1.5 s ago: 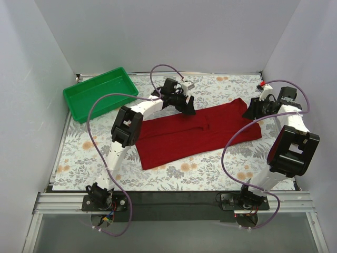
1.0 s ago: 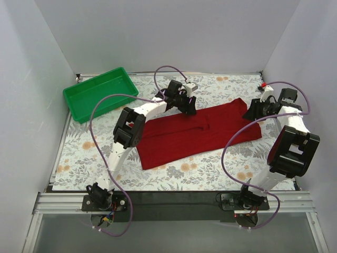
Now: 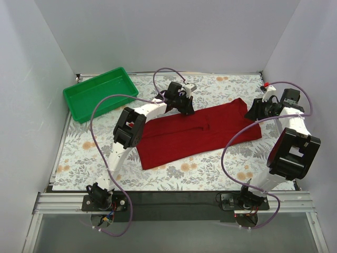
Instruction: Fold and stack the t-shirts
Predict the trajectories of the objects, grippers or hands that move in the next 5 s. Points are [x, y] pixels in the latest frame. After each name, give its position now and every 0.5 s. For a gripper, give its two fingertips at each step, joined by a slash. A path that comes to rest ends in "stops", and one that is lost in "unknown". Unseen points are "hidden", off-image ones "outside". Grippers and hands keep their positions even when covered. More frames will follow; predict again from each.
red t-shirt: [195, 132] [186, 127] [177, 122] [170, 118] [170, 118] [170, 118] [171, 119] [177, 124] [183, 130] stops
robot's left gripper: [193, 113]/[194, 113] [173, 103]/[175, 103] [160, 99]/[167, 98] [146, 87]/[160, 88] [105, 113]/[124, 112] [95, 123]/[114, 120] [96, 123]/[115, 120] [114, 121]/[132, 122] [146, 110]/[158, 107] [166, 103]/[176, 100] [172, 98]/[177, 96]
robot's right gripper: [245, 116]/[250, 115] [244, 118]/[250, 117] [233, 123]/[238, 121] [188, 157]/[183, 142] [161, 165]/[154, 155] [151, 166]/[147, 161] [163, 172]/[162, 171] [196, 183]/[195, 181] [205, 171]/[200, 160] [228, 126]/[235, 122] [228, 124]/[235, 121]

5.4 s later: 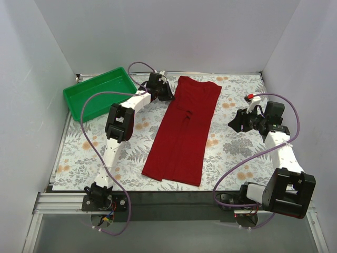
red t-shirt: [184, 131] [178, 132] [175, 133] [174, 133] [174, 132] stops
robot's left gripper: [174, 99]/[176, 99] [166, 101]/[167, 100] [151, 103]/[152, 102] [153, 92]/[162, 91] [154, 131]/[159, 152] [156, 167]/[153, 186] [157, 174]/[154, 190] [157, 176]/[156, 183] [158, 178]/[157, 181] [158, 180]/[157, 183] [161, 178]/[161, 181]
robot's right gripper: [229, 123]/[236, 121] [229, 123]/[236, 121] [228, 124]/[236, 122] [223, 133]/[229, 125] [203, 168]/[198, 152] [201, 173]/[196, 158] [200, 173]/[196, 157] [201, 173]/[196, 158] [199, 182]/[193, 170] [197, 180]/[195, 177] [195, 173]/[194, 172]

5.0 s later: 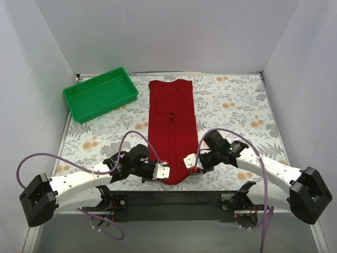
red t-shirt: [172, 131] [173, 121] [172, 115] [172, 113] [172, 112] [172, 111] [172, 111] [172, 111] [172, 111] [172, 111] [171, 124]
robot's left gripper: [162, 176]/[162, 179] [164, 145]/[165, 148] [160, 118]/[160, 120] [161, 110]/[162, 112] [158, 110]/[159, 112] [151, 92]/[160, 101] [147, 118]/[158, 124] [154, 140]/[156, 153] [152, 133]/[155, 145] [154, 135]/[155, 140] [157, 148]/[157, 150]
robot's right gripper: [193, 170]/[193, 169] [192, 138]/[192, 137] [187, 118]/[187, 117] [188, 111]/[189, 110] [187, 108]/[187, 107] [190, 100]/[195, 96] [196, 132]/[198, 122] [195, 143]/[192, 131] [195, 144]/[192, 133] [193, 141]/[192, 136] [196, 144]/[195, 143]

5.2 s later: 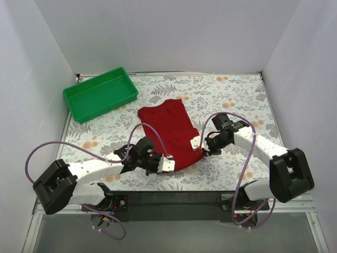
red t-shirt: [170, 134] [169, 132] [167, 126] [164, 121] [162, 119] [160, 116] [157, 115] [156, 114] [155, 114] [154, 114] [162, 118]
robot's left gripper: [164, 170]/[164, 172] [159, 156]/[159, 158] [150, 123]/[150, 125] [143, 113]/[145, 114] [137, 112]/[138, 113] [134, 111]/[135, 112] [130, 109]/[132, 110] [120, 107]/[134, 113] [122, 111]/[140, 110] [131, 135]/[144, 130] [136, 133]/[147, 127]
robot's right gripper: [203, 156]/[203, 154] [194, 138]/[193, 137] [177, 108]/[177, 107] [170, 96]/[170, 95] [168, 98]/[168, 98] [166, 95]/[166, 94] [164, 93]/[164, 92] [162, 97]/[169, 90] [174, 103]/[182, 98] [173, 112]/[179, 110] [183, 120]/[184, 120]

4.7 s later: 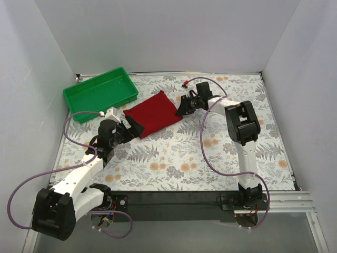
red t-shirt: [154, 114] [166, 120] [178, 126] [183, 128] [183, 129] [183, 129] [183, 129] [183, 128] [183, 128] [183, 128] [201, 121]
robot's left gripper: [131, 133]/[144, 127] [145, 135]/[153, 130] [168, 139]/[173, 136] [170, 138]/[175, 135] [168, 143]/[173, 140] [160, 117]/[167, 113] [163, 120]/[170, 115] [159, 119]/[165, 114] [138, 105]/[150, 104] [127, 123]/[141, 122] [127, 127]/[140, 127]
robot's right gripper: [176, 115]/[177, 114] [197, 128]/[197, 128] [207, 134]/[213, 132] [207, 132]/[209, 130] [200, 131]/[201, 130] [196, 112]/[197, 112] [192, 113]/[193, 113] [198, 109]/[200, 109] [206, 111]/[215, 107] [202, 129]/[210, 126] [201, 129]/[204, 128]

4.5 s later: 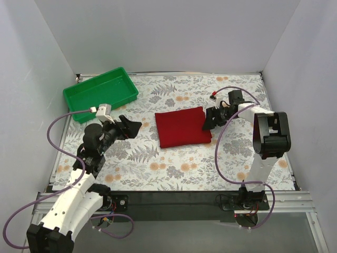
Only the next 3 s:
red t-shirt: [183, 128] [201, 121] [219, 115] [237, 109] stops
robot's left gripper: [127, 123]/[141, 122] [127, 127]/[140, 127] [127, 127]/[141, 127] [128, 128]/[142, 128] [128, 128]/[142, 128] [116, 127]/[134, 125] [107, 127]/[127, 125]
robot's right gripper: [202, 129]/[210, 126] [201, 129]/[204, 128] [220, 117]/[221, 117] [257, 110]/[262, 109] [263, 103]/[271, 100] [258, 108]/[278, 99] [254, 117]/[276, 115]

